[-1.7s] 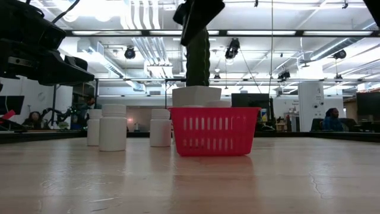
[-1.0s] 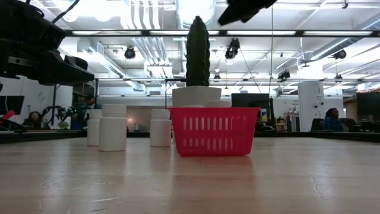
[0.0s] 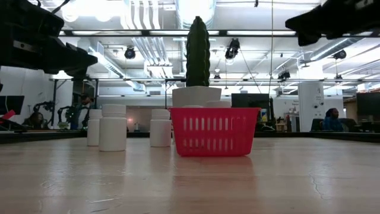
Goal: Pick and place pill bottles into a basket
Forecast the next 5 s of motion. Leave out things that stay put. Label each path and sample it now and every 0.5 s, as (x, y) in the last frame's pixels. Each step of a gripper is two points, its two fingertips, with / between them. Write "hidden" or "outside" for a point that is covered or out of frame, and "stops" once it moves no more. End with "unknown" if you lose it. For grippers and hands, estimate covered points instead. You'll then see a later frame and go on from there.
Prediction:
robot's left gripper: (95, 64)/(95, 64) (97, 59)/(96, 59) (97, 61)/(97, 61) (100, 59)/(100, 59) (120, 60)/(111, 54) (147, 71)/(135, 64) (161, 63)/(149, 57) (163, 72)/(152, 65) (161, 81)/(152, 77) (164, 104)/(155, 102) (167, 113)/(157, 112)
robot's right gripper: (285, 25)/(285, 25) (297, 33)/(297, 33) (304, 30)/(304, 30) (304, 40)/(304, 40) (305, 48)/(305, 48) (306, 52)/(306, 52) (308, 60)/(308, 60) stops

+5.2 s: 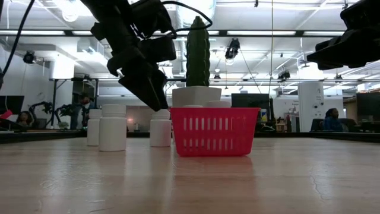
white pill bottle: (160, 128) (160, 128) (160, 128) (160, 128) (160, 128) (170, 96) (180, 65) (187, 59) (191, 80) (190, 106) (190, 117)
robot's left gripper: (170, 111)/(160, 110) (171, 111)/(162, 110) (171, 114)/(164, 114) (170, 126)/(162, 129) (171, 120)/(163, 121) (169, 119)/(166, 119) (183, 67)/(180, 63) (198, 43)/(192, 34) (202, 76)/(196, 71) (202, 94)/(197, 91) (201, 104)/(196, 102)
robot's right gripper: (308, 60)/(308, 60) (308, 60)/(308, 60) (308, 60)/(308, 60) (308, 62)/(308, 62) (308, 62)/(308, 62) (308, 63)/(308, 63) (309, 65)/(309, 65) (310, 70)/(310, 70) (310, 72)/(310, 72) stops

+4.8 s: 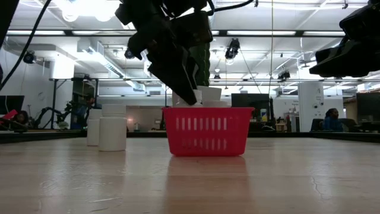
white pill bottle: (189, 115) (191, 120) (192, 125) stops
robot's left gripper: (200, 104)/(195, 102) (201, 104)/(197, 103) (205, 102)/(199, 100) (206, 100)/(199, 97) (219, 71)/(208, 60) (216, 72)/(216, 71) (217, 95)/(217, 95) (221, 100)/(221, 100) (222, 112)/(222, 112) (222, 118)/(222, 118) (223, 118)/(223, 118)

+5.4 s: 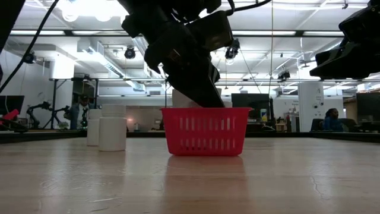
robot's left gripper: (226, 114)/(226, 114) (229, 111)/(229, 111) (233, 84)/(233, 84) (198, 33)/(198, 33) (160, 41)/(160, 41) (152, 47)/(152, 47) (145, 54)/(145, 54) (140, 56)/(140, 56) stops
robot's right gripper: (311, 75)/(311, 75) (311, 75)/(311, 75) (311, 75)/(311, 75) (316, 51)/(316, 51) (301, 43)/(301, 43) (258, 40)/(258, 40) (224, 28)/(224, 28) (220, 75)/(220, 75) (225, 89)/(225, 89) (223, 91)/(223, 91) (223, 93)/(223, 93)

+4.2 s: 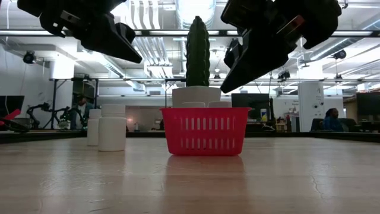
robot's left gripper: (140, 55)/(140, 55) (140, 55)/(140, 55) (140, 55)/(140, 55) (140, 55)/(140, 55) (140, 55)/(140, 55) (140, 55)/(140, 55) (140, 55)/(140, 55) (140, 55)/(140, 55) (140, 55)/(140, 55) (140, 55)/(140, 55) (136, 40)/(136, 40)
robot's right gripper: (224, 91)/(224, 91) (223, 92)/(223, 92) (222, 93)/(222, 93) (223, 79)/(223, 79) (233, 73)/(233, 73) (227, 84)/(227, 84) (221, 119)/(221, 119) (224, 124)/(224, 124) (223, 126)/(223, 126) (225, 114)/(225, 114) (217, 59)/(217, 59)

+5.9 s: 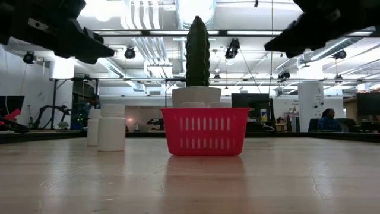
robot's left gripper: (112, 48)/(112, 48) (112, 62)/(112, 62) (117, 63)/(115, 63) (110, 81)/(101, 80) (108, 88)/(98, 89) (108, 91)/(101, 92) (110, 97)/(100, 96) (106, 108)/(95, 109) (108, 118)/(97, 121) (111, 118)/(101, 121) (115, 107)/(105, 106)
robot's right gripper: (263, 48)/(263, 48) (276, 64)/(276, 64) (276, 65)/(276, 65) (276, 66)/(276, 66) (277, 66)/(277, 66) (278, 71)/(278, 71) (280, 74)/(280, 74) stops

